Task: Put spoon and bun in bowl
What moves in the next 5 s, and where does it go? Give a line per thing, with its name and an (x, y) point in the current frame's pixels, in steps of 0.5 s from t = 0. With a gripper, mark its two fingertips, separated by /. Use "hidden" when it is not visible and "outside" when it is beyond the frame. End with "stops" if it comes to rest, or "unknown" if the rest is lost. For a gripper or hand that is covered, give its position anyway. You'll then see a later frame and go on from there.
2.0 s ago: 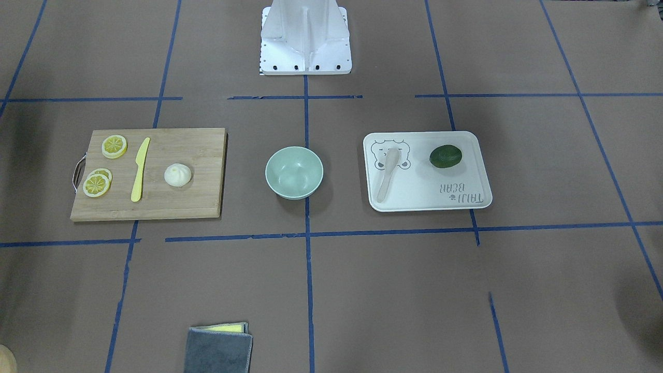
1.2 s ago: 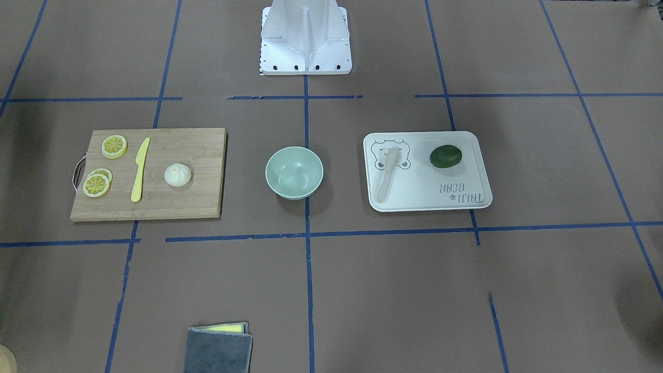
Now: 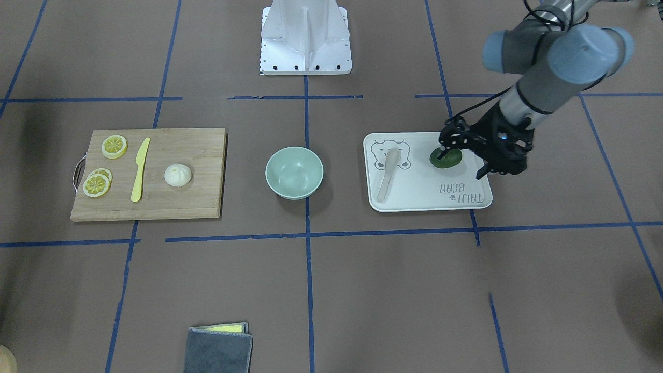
white spoon: (387, 173) (387, 173) (387, 173) (387, 173) (385, 172) (381, 170) (358, 173) (329, 177) (299, 182) (294, 184) (293, 186)
robot's left gripper: (473, 177)/(438, 158) (420, 185)/(389, 168) (408, 185)/(381, 171) (400, 186)/(375, 172) (393, 185)/(378, 177) (385, 181)/(380, 178) (356, 172)/(350, 168) (298, 171)/(291, 168) (293, 181)/(286, 178) (325, 196)/(295, 184) (377, 194)/(342, 177)
robot's right gripper: outside outside outside outside outside outside outside outside (20, 166)/outside (86, 162)/(50, 170) (178, 165)/(145, 168)

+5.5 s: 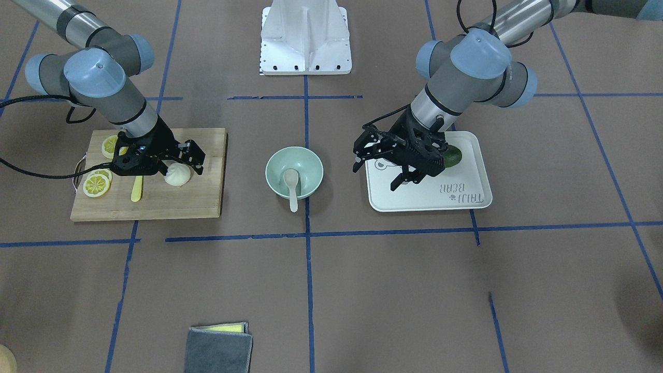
white round bun: (177, 175) (190, 171) (204, 167) (229, 165) (260, 163) (291, 161) (302, 165) (306, 171) stops
robot's left gripper: (390, 188)/(355, 171) (390, 188)/(355, 171) (390, 183)/(355, 164) (419, 167)/(383, 146) (436, 169)/(399, 149) (440, 169)/(403, 150) (441, 171)/(404, 153) (459, 175)/(423, 158) (538, 190)/(498, 173) (637, 185)/(595, 166) outside/(644, 144)
robot's right gripper: (199, 171)/(167, 172) (193, 172)/(179, 173) (198, 166)/(193, 166) (253, 154)/(248, 154) (293, 149)/(290, 150) (297, 154)/(292, 155) (310, 159)/(282, 160) (273, 156)/(239, 157) (161, 164)/(126, 165) (31, 150)/outside outside

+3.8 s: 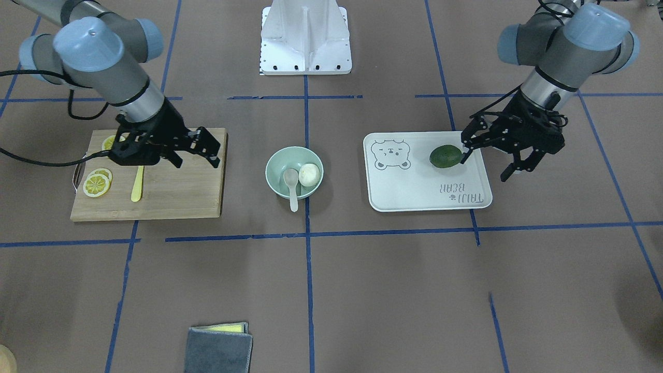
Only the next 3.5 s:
robot's left gripper: (500, 180)/(462, 164) (595, 195)/(554, 176) outside/(634, 152) outside/(644, 134) outside/(650, 129) stops
robot's right gripper: (214, 164)/(180, 164) (82, 157)/(43, 161) outside outside outside outside stops

